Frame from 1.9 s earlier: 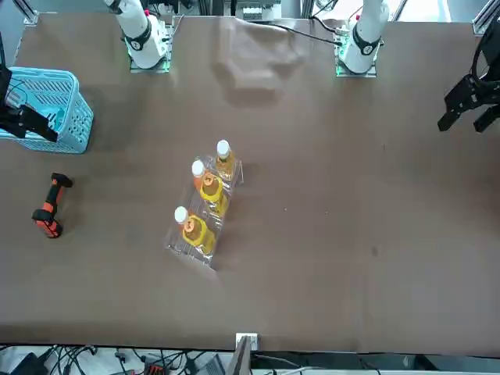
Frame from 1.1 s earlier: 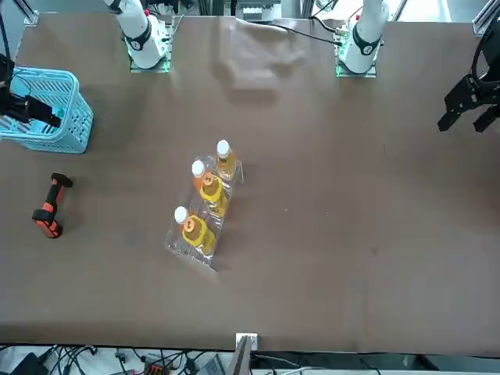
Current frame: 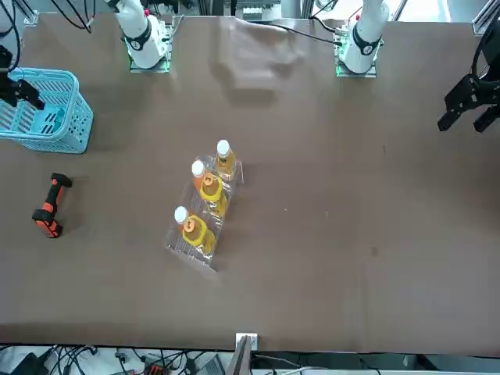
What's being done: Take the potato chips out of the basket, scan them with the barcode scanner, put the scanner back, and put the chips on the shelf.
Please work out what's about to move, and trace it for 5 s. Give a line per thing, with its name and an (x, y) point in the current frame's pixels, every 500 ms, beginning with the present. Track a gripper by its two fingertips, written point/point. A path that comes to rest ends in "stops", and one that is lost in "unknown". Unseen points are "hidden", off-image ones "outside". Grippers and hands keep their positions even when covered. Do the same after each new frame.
left gripper: (42, 109)/(37, 95) (45, 113)/(40, 100) (53, 120)/(48, 108) (56, 121)/(52, 110) (58, 122)/(55, 111) (59, 121)/(57, 111) (60, 121)/(59, 110) (61, 119)/(61, 109) (62, 117)/(63, 107) stops

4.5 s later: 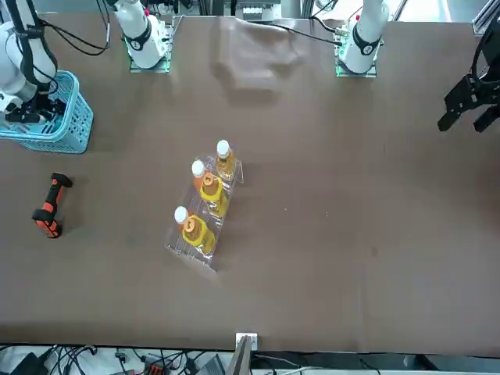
teal potato chip bag: (49, 120) (49, 120) (49, 120) (49, 120) (49, 120) (49, 120) (51, 121) (51, 120) (47, 115) (37, 112) (29, 119)
left gripper: (62, 115)/(65, 105) (62, 116)/(65, 106) (62, 118)/(65, 107) (62, 119)/(64, 109) (62, 118)/(64, 111) (62, 118)/(63, 112) (62, 116)/(63, 109) (61, 112)/(62, 105) (60, 105)/(58, 98) (51, 101)/(48, 95) (43, 108)/(41, 102)

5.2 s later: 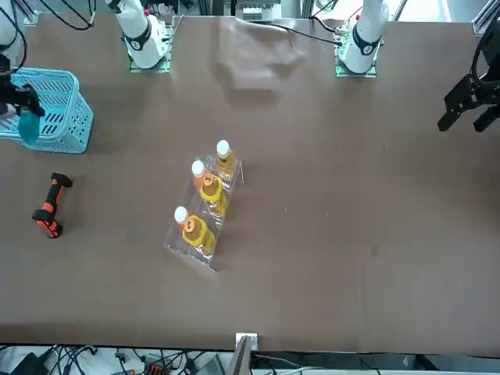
teal potato chip bag: (29, 127) (67, 151) (105, 170) (137, 178) (162, 185) (170, 188) (171, 194) (151, 201) (133, 203) (130, 202) (128, 202)
left gripper: (43, 116)/(41, 109) (80, 138)/(79, 132) (117, 158)/(117, 152) (149, 169)/(149, 162) (175, 176)/(175, 170) (182, 181)/(184, 175) (183, 186)/(185, 180) (162, 192)/(163, 186) (144, 193)/(144, 186) (140, 192)/(140, 185) (139, 193)/(139, 187)

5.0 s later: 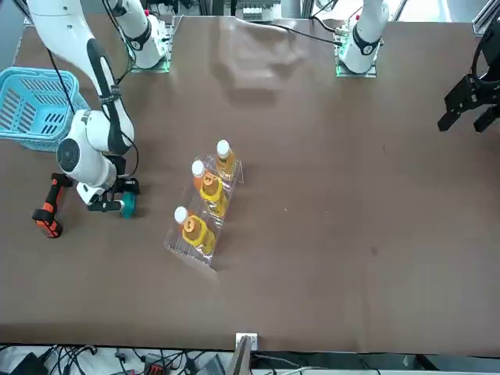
black and orange barcode scanner: (52, 205) (52, 205) (52, 205) (52, 205) (52, 205) (52, 205) (52, 205) (52, 205) (55, 208) (62, 203) (70, 199)
left gripper: (139, 193)/(139, 187) (141, 194)/(141, 184) (117, 194)/(116, 183) (94, 194)/(91, 182) (73, 193)/(70, 179) (63, 193)/(62, 179) (62, 195)/(60, 181) (65, 198)/(62, 184) (68, 202)/(65, 189) (75, 198)/(72, 187) (82, 193)/(79, 185)

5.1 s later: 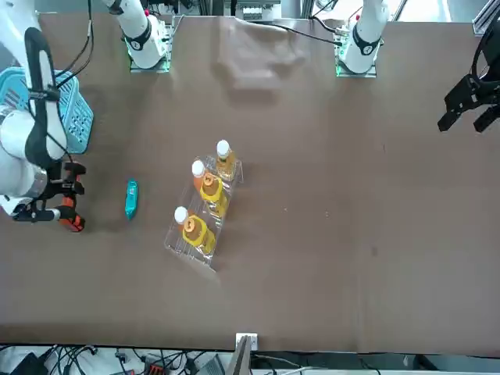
black and orange barcode scanner: (72, 198) (105, 177) (127, 164) (134, 166) (135, 169) (136, 172) (123, 176) (97, 182) (46, 184) (24, 185) (29, 192)
left gripper: (84, 192)/(81, 184) (119, 177)/(119, 171) (141, 166)/(142, 160) (148, 169)/(149, 162) (150, 171)/(150, 165) (151, 173)/(152, 167) (139, 175)/(139, 168) (112, 177)/(112, 170) (61, 175)/(59, 168) (38, 177)/(36, 170) (43, 185)/(40, 178)

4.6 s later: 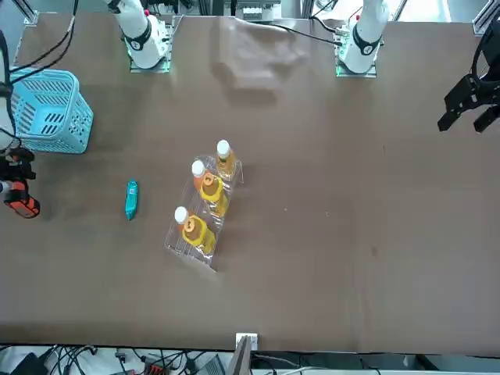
black and orange barcode scanner: (21, 185) (31, 194) (35, 196) (38, 198) (38, 199) (39, 200) (39, 200) (39, 200) (39, 200) (39, 200) hidden
left gripper: (35, 178)/(33, 171) (45, 187)/(43, 180) (49, 191)/(47, 184) (52, 193)/(49, 186) (53, 194)/(51, 182) (54, 194)/(54, 178) (52, 195)/(51, 179) (48, 196)/(46, 181) (46, 197)/(43, 183) (59, 195)/(55, 185) (98, 202)/(97, 195)

